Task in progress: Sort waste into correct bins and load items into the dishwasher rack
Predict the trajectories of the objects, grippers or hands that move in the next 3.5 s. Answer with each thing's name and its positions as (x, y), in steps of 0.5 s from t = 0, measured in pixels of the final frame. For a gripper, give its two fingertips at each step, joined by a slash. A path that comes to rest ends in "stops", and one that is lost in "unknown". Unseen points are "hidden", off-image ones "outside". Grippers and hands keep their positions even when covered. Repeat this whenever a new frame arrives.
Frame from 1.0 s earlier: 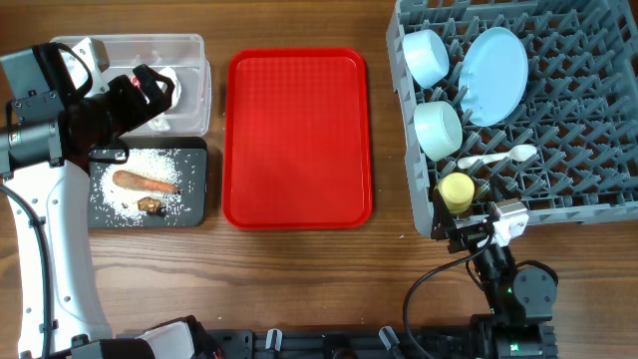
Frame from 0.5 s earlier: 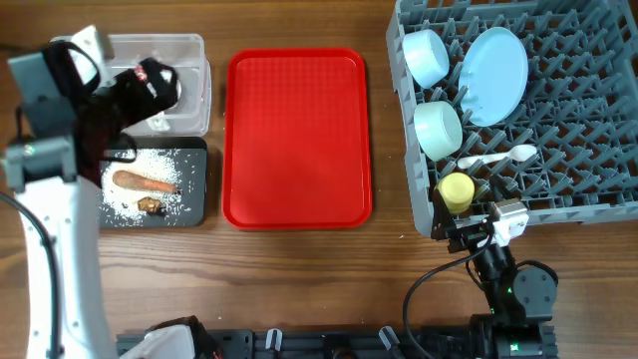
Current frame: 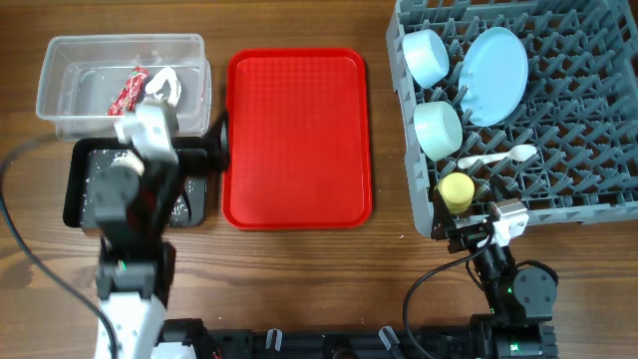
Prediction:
robot's left gripper: (169, 108)/(224, 117) (170, 172)/(223, 178) (169, 186)/(222, 190) stops

